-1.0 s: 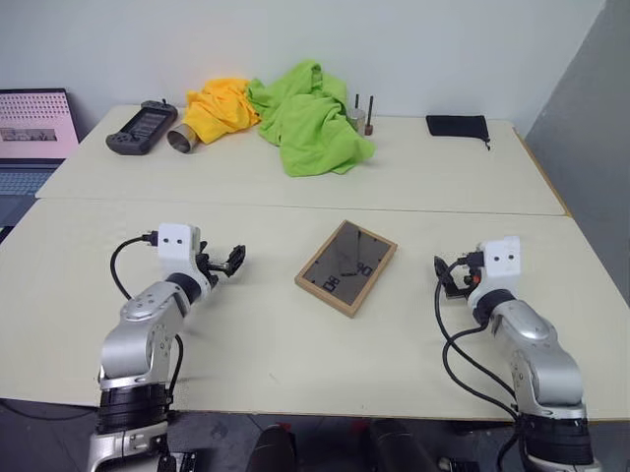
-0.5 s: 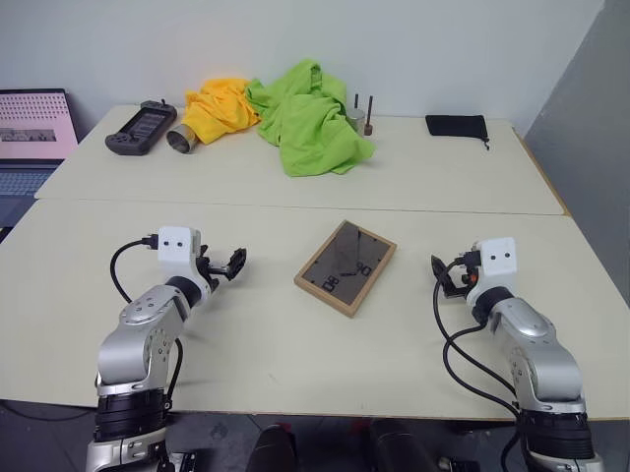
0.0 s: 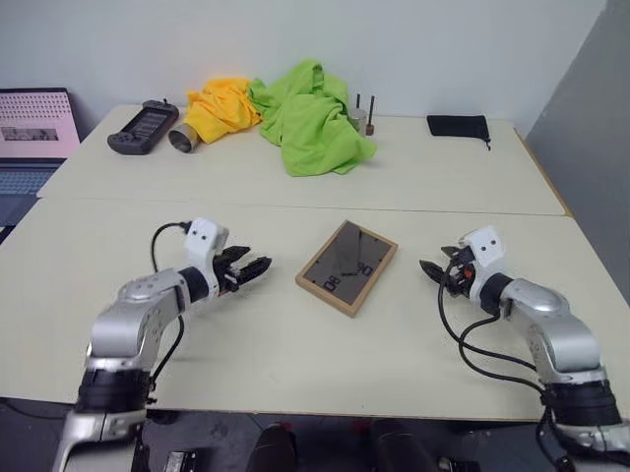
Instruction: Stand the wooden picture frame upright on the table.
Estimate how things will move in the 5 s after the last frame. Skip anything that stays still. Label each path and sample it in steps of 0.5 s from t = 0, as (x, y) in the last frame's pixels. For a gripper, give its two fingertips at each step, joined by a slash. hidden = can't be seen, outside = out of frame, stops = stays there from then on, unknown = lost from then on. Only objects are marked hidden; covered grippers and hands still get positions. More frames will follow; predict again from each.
wooden picture frame: (345, 267) (345, 267) (340, 267) (331, 273) (315, 282) (300, 291) (300, 291) (298, 290) (293, 287) (288, 285) (292, 276)
left gripper: (271, 260)/(250, 249) (290, 260)/(284, 255) (303, 264)/(300, 261) (297, 278)/(294, 275) (280, 288)/(277, 285) (267, 295)/(264, 292) (255, 295)/(252, 293) (260, 301)/(256, 301) (271, 306)/(265, 308) (282, 312)/(274, 315) (280, 305)/(273, 311)
right gripper: (419, 261)/(441, 248) (405, 262)/(412, 258) (382, 259)/(386, 257) (366, 262)/(370, 260) (349, 269)/(352, 267) (336, 279)/(340, 277) (345, 288)/(349, 286) (346, 290)/(350, 288) (336, 294)/(340, 292) (326, 299)/(330, 297) (329, 280)/(335, 274)

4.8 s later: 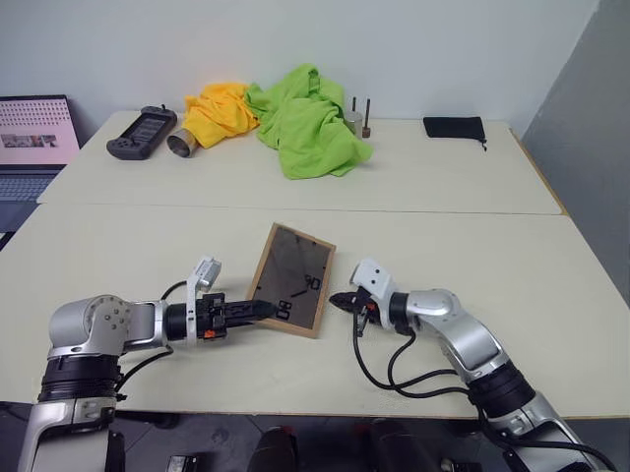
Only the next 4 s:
wooden picture frame: (291, 279) (293, 270) (295, 274) (295, 274) (296, 277) (303, 282) (308, 282) (312, 250) (305, 216)
left gripper: (279, 309)/(272, 314) (282, 300)/(276, 306) (286, 305)/(279, 311) (286, 306)/(279, 311) (284, 308)/(276, 314) (289, 312)/(278, 320) (294, 309)/(283, 324) (272, 295)/(250, 295) (249, 279)/(215, 261)
right gripper: (329, 299)/(333, 297) (330, 251)/(340, 239) (283, 261)/(304, 245) (296, 282)/(308, 260) (343, 290)/(352, 255) (349, 287)/(346, 247) (333, 280)/(324, 255) (326, 264)/(326, 249) (307, 249)/(321, 239)

